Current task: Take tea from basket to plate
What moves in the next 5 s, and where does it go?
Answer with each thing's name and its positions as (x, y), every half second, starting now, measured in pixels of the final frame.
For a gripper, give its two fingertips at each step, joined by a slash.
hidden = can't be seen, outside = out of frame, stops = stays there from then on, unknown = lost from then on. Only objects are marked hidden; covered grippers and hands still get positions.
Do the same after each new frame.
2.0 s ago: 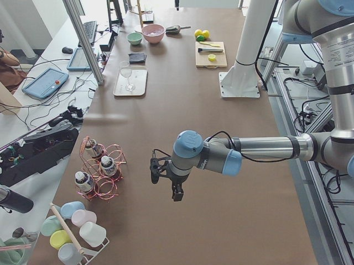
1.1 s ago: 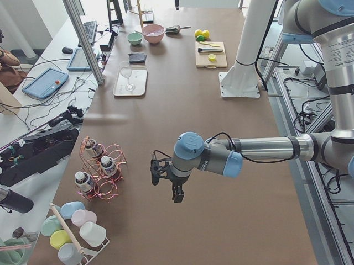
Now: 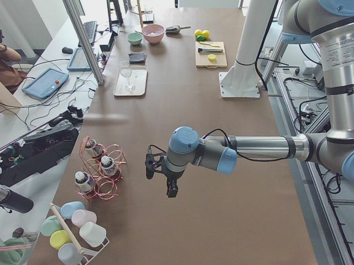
copper wire bottle basket: (102, 171) (102, 171) (102, 171) (102, 171) (102, 171) (102, 171) (102, 171) (102, 171) (102, 170) (103, 165) (104, 159)
tea bottle with white cap: (95, 151) (95, 151) (95, 151) (95, 151) (95, 151) (95, 151) (95, 151) (95, 151) (95, 151) (96, 145) (97, 140)
tea bottle with white cap: (110, 168) (110, 168) (110, 168) (110, 168) (110, 168) (110, 168) (110, 168) (110, 168) (110, 167) (112, 161) (114, 154)
tea bottle with white cap: (86, 183) (86, 183) (86, 183) (86, 183) (86, 183) (86, 183) (86, 183) (86, 183) (86, 183) (88, 177) (90, 172)
robot's left gripper: (169, 194)/(167, 173) (168, 193)/(167, 173) (169, 193)/(167, 173) (157, 180)/(150, 161) (126, 151)/(109, 140) (107, 145)/(85, 139) (89, 143)/(66, 139) (91, 147)/(68, 144) (94, 150)/(72, 147) (94, 150)/(77, 148) (87, 142)/(81, 141)
robot's right gripper: (178, 8)/(178, 4) (177, 8)/(177, 4) (177, 11)/(176, 7) (176, 13)/(173, 11) (177, 15)/(171, 15) (175, 17)/(167, 18) (169, 23)/(160, 22) (167, 31)/(156, 28) (173, 36)/(162, 34) (176, 39)/(165, 38) (176, 38)/(163, 37)

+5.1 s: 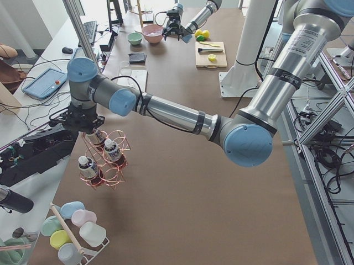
copper wire bottle basket: (105, 158) (129, 135) (154, 112) (178, 89) (178, 85) (179, 80) (180, 75) stops
tea bottle with white cap: (97, 139) (119, 118) (141, 97) (163, 77) (166, 72) (169, 68) (172, 64) stops
tea bottle with white cap: (114, 152) (137, 129) (159, 106) (181, 83) (182, 79) (184, 75) (186, 71) stops
tea bottle with white cap: (90, 170) (116, 146) (143, 122) (168, 98) (170, 92) (172, 86) (173, 81) stops
robot's left gripper: (88, 135)/(83, 134) (115, 102)/(109, 101) (149, 75)/(145, 74) (167, 59)/(163, 59) (173, 50)/(170, 50) (177, 49)/(174, 49) (181, 50)/(177, 50) stops
robot's right gripper: (177, 39)/(165, 39) (182, 41)/(169, 41) (182, 40)/(169, 41) (182, 40)/(169, 40) (182, 40)/(169, 40) (182, 39)/(169, 40) (181, 39)/(169, 40) (181, 39)/(169, 39) (183, 42)/(170, 42) (180, 46)/(168, 46) (179, 51)/(167, 51)

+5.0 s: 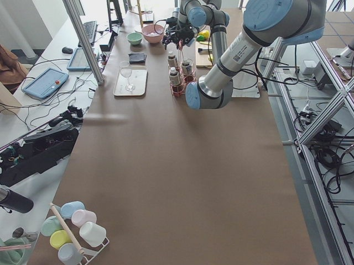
copper wire bottle basket: (181, 76) (181, 76) (181, 76) (181, 76) (181, 76) (181, 76) (181, 76) (180, 75) (180, 75) (175, 80) (162, 98)
tea bottle with white cap: (173, 64) (173, 64) (173, 64) (173, 64) (173, 64) (173, 62) (173, 60) (170, 51) (167, 42) (162, 39) (153, 48)
tea bottle with white cap: (187, 71) (187, 71) (187, 71) (187, 71) (187, 71) (187, 71) (187, 71) (186, 71) (186, 70) (181, 76) (168, 94)
tea bottle with white cap: (175, 81) (175, 81) (175, 81) (175, 81) (175, 81) (175, 81) (175, 81) (175, 81) (174, 81) (168, 87) (152, 106)
robot's left gripper: (181, 51)/(177, 50) (180, 51)/(177, 51) (180, 51)/(177, 51) (180, 51)/(176, 51) (180, 51)/(176, 51) (180, 51)/(177, 51) (180, 51)/(177, 51) (180, 51)/(177, 51) (180, 51)/(177, 51) (175, 47)/(171, 47) (167, 53)/(163, 52)
robot's right gripper: (179, 51)/(167, 51) (180, 54)/(168, 54) (178, 54)/(167, 54) (175, 55)/(168, 54) (175, 55)/(169, 55) (173, 55)/(169, 55) (174, 52)/(169, 51) (175, 40)/(170, 40) (172, 24)/(167, 24) (156, 23)/(152, 21) (136, 32)/(132, 30)

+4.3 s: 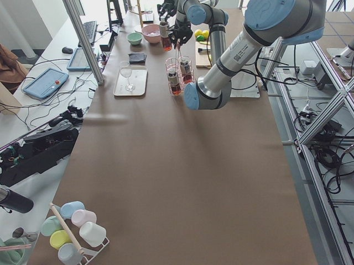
copper wire bottle basket: (180, 74) (167, 92) (153, 110) (140, 129) (122, 150) (106, 169) (104, 173) (102, 177) stops
tea bottle with white cap: (165, 36) (156, 45) (147, 54) (138, 62) stops
tea bottle with white cap: (185, 70) (172, 88) (159, 106) (146, 125) (128, 146) (112, 165) (111, 170) (111, 173) stops
tea bottle with white cap: (174, 81) (158, 100) (142, 119) (126, 139) (106, 162) (88, 183) (87, 187) (86, 190) stops
robot's left gripper: (177, 49)/(174, 49) (170, 49)/(166, 48) (159, 67)/(155, 66) (134, 97)/(129, 97) (104, 130)/(99, 129) (89, 148)/(84, 147) (86, 155)/(80, 154) (91, 153)/(72, 151) (101, 147)/(79, 143) (134, 156)/(117, 144) (146, 160)/(134, 144)
robot's right gripper: (163, 21)/(158, 20) (141, 28)/(137, 26) (132, 40)/(129, 38) (136, 50)/(133, 48) (139, 54)/(136, 52) (140, 54)/(136, 51) (142, 54)/(136, 49) (147, 54)/(138, 48) (152, 54)/(143, 48) (151, 52)/(142, 46) (148, 42)/(138, 38)

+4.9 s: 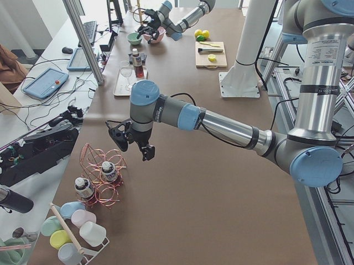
robot's left gripper: (143, 159)/(130, 144) (151, 165)/(145, 147) (153, 171)/(152, 152) (161, 188)/(160, 168) (171, 203)/(169, 183) (171, 202)/(168, 182) (173, 203)/(173, 183) (176, 206)/(178, 185) (175, 206)/(177, 185) (177, 208)/(178, 187) (177, 208)/(179, 187)
robot's right gripper: (149, 45)/(139, 40) (152, 35)/(142, 33) (165, 28)/(157, 29) (185, 24)/(181, 25) (197, 20)/(195, 19) (198, 16)/(197, 12) (186, 11)/(187, 5) (178, 11)/(180, 5) (176, 12)/(177, 6) (172, 12)/(173, 7) (172, 13)/(173, 8)

